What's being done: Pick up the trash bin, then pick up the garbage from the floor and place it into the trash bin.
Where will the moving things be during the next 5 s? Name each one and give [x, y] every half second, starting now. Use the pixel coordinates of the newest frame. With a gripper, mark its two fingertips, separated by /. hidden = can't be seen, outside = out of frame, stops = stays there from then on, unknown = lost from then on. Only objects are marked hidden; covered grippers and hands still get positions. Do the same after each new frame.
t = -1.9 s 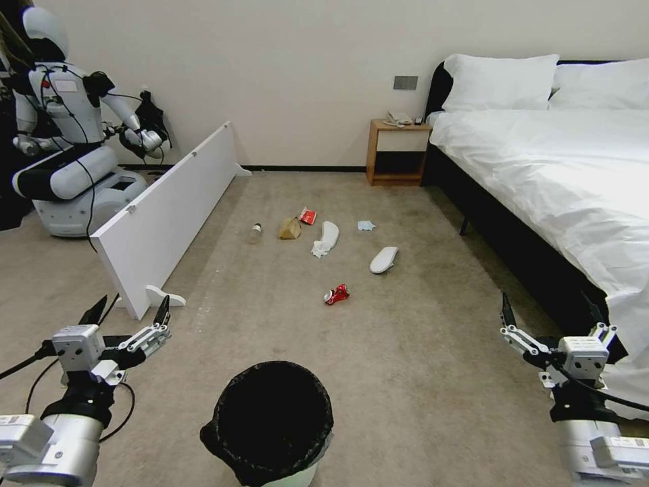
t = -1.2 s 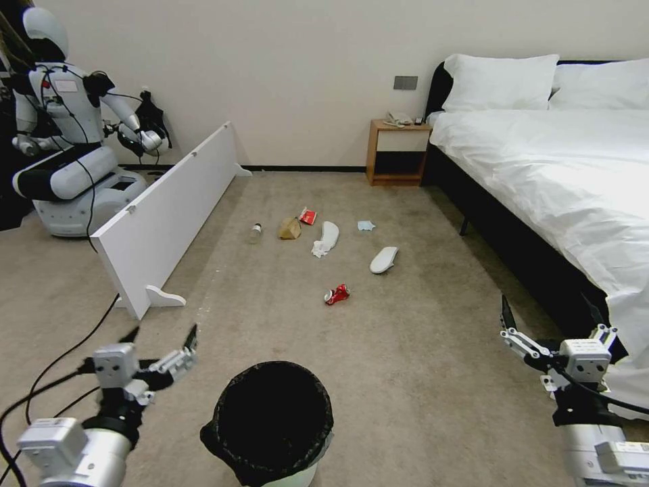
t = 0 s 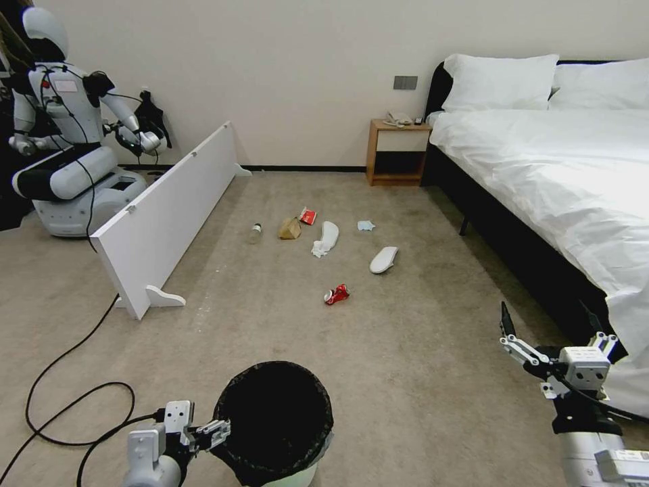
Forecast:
trash bin with black liner: [272, 426] [272, 426] [272, 426] [274, 427] [272, 425] [248, 411] [192, 372] [185, 370] [190, 369] stops
crushed red soda can: [337, 295] [337, 295] [337, 295] [337, 295] [337, 295] [337, 295] [337, 295] [337, 296] [337, 302] [337, 311] [339, 323]
white slipper: [383, 260] [383, 260] [383, 260] [383, 260] [383, 260] [383, 260] [383, 260] [384, 261] [385, 266] [386, 272] [390, 280]
robot's left gripper: [180, 418]/[228, 415] [190, 420]/[235, 415] [199, 421]/[238, 416] [222, 422]/[237, 420] [229, 425]/[231, 424] [200, 402]/[202, 402] [125, 367]/[127, 366] [125, 368]/[127, 367] [129, 367]/[131, 366] stops
robot's right gripper: [578, 305]/[505, 308] [576, 308]/[504, 310] [582, 307]/[508, 309] [592, 304]/[515, 307] [597, 303]/[519, 306] [578, 310]/[505, 312] [511, 348]/[454, 354] [503, 353]/[448, 358] [503, 352]/[448, 357] stops

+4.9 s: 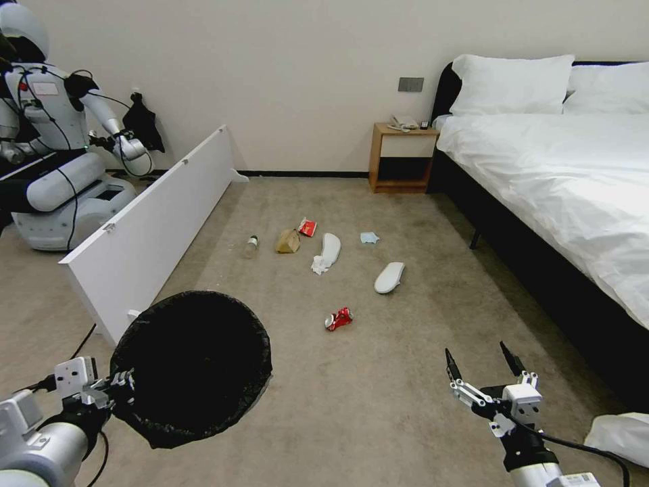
trash bin with black liner: [192, 368] [193, 367] [189, 371] [186, 366] [187, 365] [187, 367] [177, 373] [166, 379] stops
crushed red soda can: [339, 320] [340, 336] [342, 357] [344, 381] [347, 409] [349, 431] stops
white slipper: [389, 278] [393, 289] [398, 303] [403, 319] [409, 337] [414, 352] stops
robot's left gripper: [131, 366]/[133, 365] [132, 365]/[134, 364] [131, 366]/[132, 365] [120, 363]/[121, 362] [133, 366]/[135, 366] [128, 365]/[130, 365] [115, 372]/[117, 371] [100, 380]/[102, 379] stops
robot's right gripper: [503, 349]/[448, 355] [502, 347]/[448, 353] [504, 346]/[449, 352] [499, 344]/[445, 351] [510, 343]/[454, 351] [508, 344]/[453, 351] [485, 367]/[437, 376] [444, 415]/[403, 425] [418, 428]/[379, 438] [399, 422]/[362, 432] [395, 425]/[360, 434]

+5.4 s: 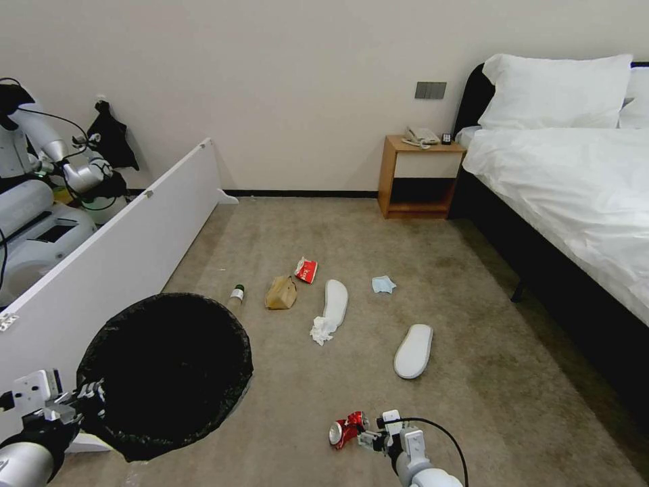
crushed red soda can: [349, 431] [349, 431] [349, 431] [349, 431] [349, 431] [350, 430] [351, 429] [353, 428] [356, 425] [360, 423] [381, 390]
robot's right gripper: [393, 418]/[358, 426] [390, 415]/[356, 422] [384, 411]/[350, 417] [380, 419]/[346, 423] [384, 419]/[349, 422] [387, 420]/[353, 423] [384, 420]/[350, 422] [377, 422]/[354, 424] [378, 422]/[360, 424] [379, 416]/[361, 418] [399, 389]/[380, 390]

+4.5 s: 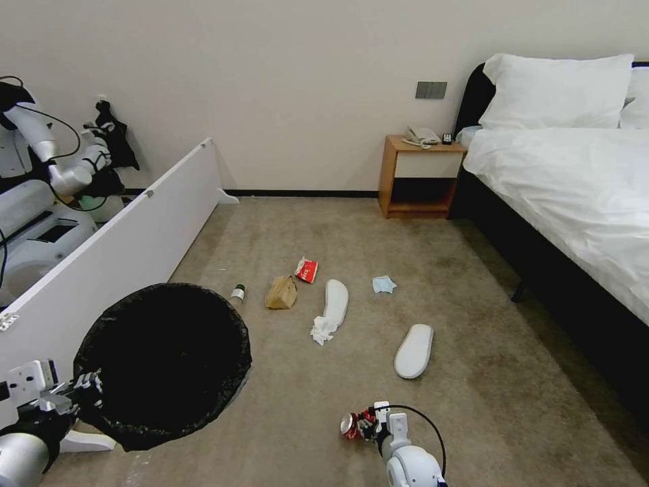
trash bin with black liner: [163, 365] [170, 369] [199, 386] [216, 392] [225, 394] [222, 391] [223, 389] [230, 391] [234, 393] [219, 384] [190, 377]
crushed red soda can: [360, 423] [381, 390] [398, 321] [332, 282] [254, 268] [226, 316] [236, 352] [253, 396] [260, 426] [245, 420] [217, 412]
robot's left gripper: [99, 366]/[101, 366] [105, 368]/[107, 367] [128, 377]/[130, 377] [169, 387]/[171, 386] [170, 384]/[171, 384] [165, 380]/[167, 379] [166, 378]/[168, 378] [180, 383]/[182, 383] [180, 384]/[182, 384] [171, 382]/[173, 381] [134, 375]/[136, 374]
robot's right gripper: [379, 416]/[361, 418] [399, 389]/[380, 390] [419, 337]/[398, 338] [373, 238]/[352, 246] [263, 245]/[241, 259] [247, 292]/[225, 309] [249, 320]/[229, 338] [256, 322]/[220, 354] [256, 321]/[218, 355] [256, 278]/[215, 310] [430, 250]/[390, 257]

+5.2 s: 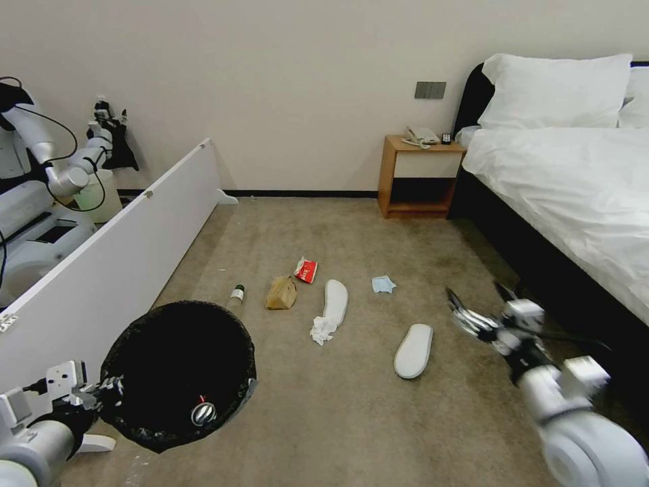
trash bin with black liner: [177, 375] [173, 393] [177, 390] stops
crushed red soda can: [204, 410] [199, 427] [202, 425] stops
white slipper: [414, 352] [414, 352] [414, 355] [415, 358] [416, 364] [421, 380] [426, 398] [431, 416] [438, 435] stops
robot's left gripper: [122, 374]/[124, 373] [118, 390]/[119, 390] [121, 388]/[123, 388] stops
robot's right gripper: [497, 286]/[449, 292] [548, 368]/[490, 368] [543, 368]/[487, 368] [541, 366]/[485, 367] [538, 368]/[483, 369] [539, 369]/[484, 369] [538, 368]/[484, 369] [537, 368]/[483, 369] [541, 372]/[487, 371] [514, 429]/[472, 415] [501, 460]/[463, 446]

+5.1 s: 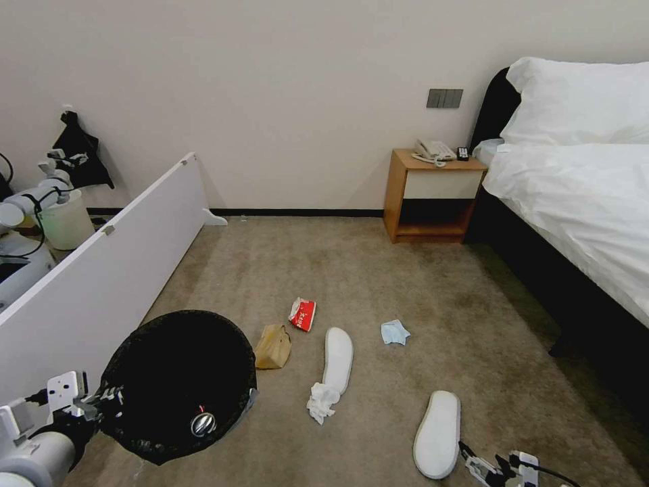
trash bin with black liner: [177, 386] [177, 386] [177, 385] [177, 385] [177, 385] [177, 385] [183, 387] [189, 392] [196, 399] [197, 404] [200, 406]
crushed red soda can: [203, 420] [202, 419] [202, 419] [202, 418] [202, 418] [203, 418] [208, 421] [212, 427] [219, 434] [219, 440] [222, 439]
white slipper: [438, 435] [438, 435] [438, 435] [437, 435] [437, 434] [438, 433] [445, 386] [407, 304] [318, 239] [212, 236] [177, 269]
robot's left gripper: [122, 384]/[123, 383] [120, 384]/[121, 383] [118, 384]/[119, 383] [118, 383]/[119, 383] [119, 383]/[121, 382] [119, 383]/[121, 382] [124, 384]/[125, 383] [132, 388]/[133, 388] [140, 395]/[142, 395] stops
robot's right gripper: [498, 461]/[461, 446] [479, 459]/[445, 443] [475, 457]/[443, 439] [466, 452]/[435, 435] [455, 446]/[437, 436] [445, 441]/[444, 441] [459, 425]/[459, 425] [420, 327]/[420, 327] [336, 275]/[335, 275] [229, 280]/[229, 281] [210, 314]/[210, 315]

